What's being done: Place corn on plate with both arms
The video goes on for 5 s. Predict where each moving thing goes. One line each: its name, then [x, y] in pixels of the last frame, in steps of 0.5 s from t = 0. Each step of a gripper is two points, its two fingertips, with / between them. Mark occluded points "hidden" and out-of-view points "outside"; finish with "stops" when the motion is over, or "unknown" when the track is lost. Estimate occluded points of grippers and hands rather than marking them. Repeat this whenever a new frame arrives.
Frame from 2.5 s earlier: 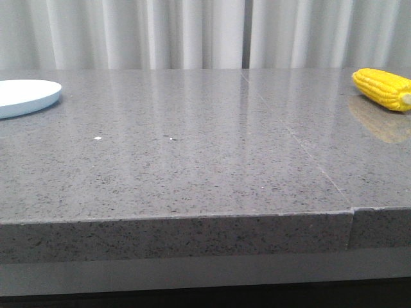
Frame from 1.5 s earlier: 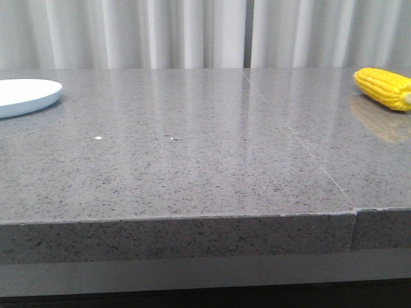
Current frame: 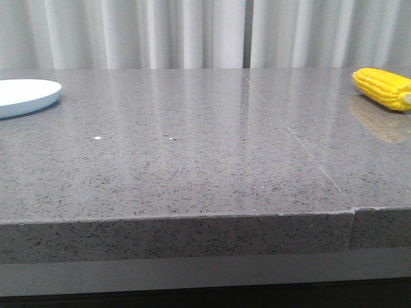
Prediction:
light blue plate: [3, 98] [3, 98] [3, 98] [3, 98] [3, 98] [5, 98] [23, 77] [121, 57] [186, 73] [195, 101] [198, 114]
robot's left gripper: outside outside outside outside outside outside outside [66, 25]/[66, 25] [136, 67]/[137, 66] [137, 93]/[144, 91] [124, 22]/[152, 12]

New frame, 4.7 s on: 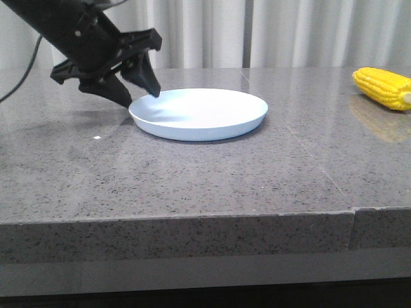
yellow corn cob: [385, 89] [385, 89] [385, 89] [385, 89] [385, 89] [385, 89] [385, 67] [384, 43] [336, 56] [277, 77] [218, 98]
robot's left gripper: [129, 92]/[152, 83] outside outside outside stops
robot's right gripper: outside outside outside outside outside [401, 44]/outside [364, 91]/[401, 90] [371, 64]/[399, 63] outside [201, 71]/[229, 78] [192, 93]/[230, 100]

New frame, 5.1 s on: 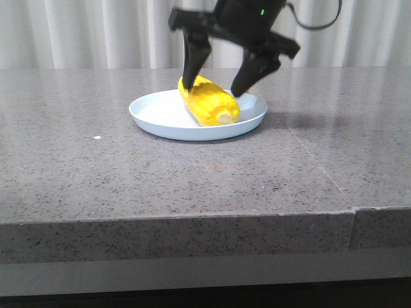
robot's right gripper: [192, 80]/[231, 89] outside outside outside outside outside outside outside outside outside outside

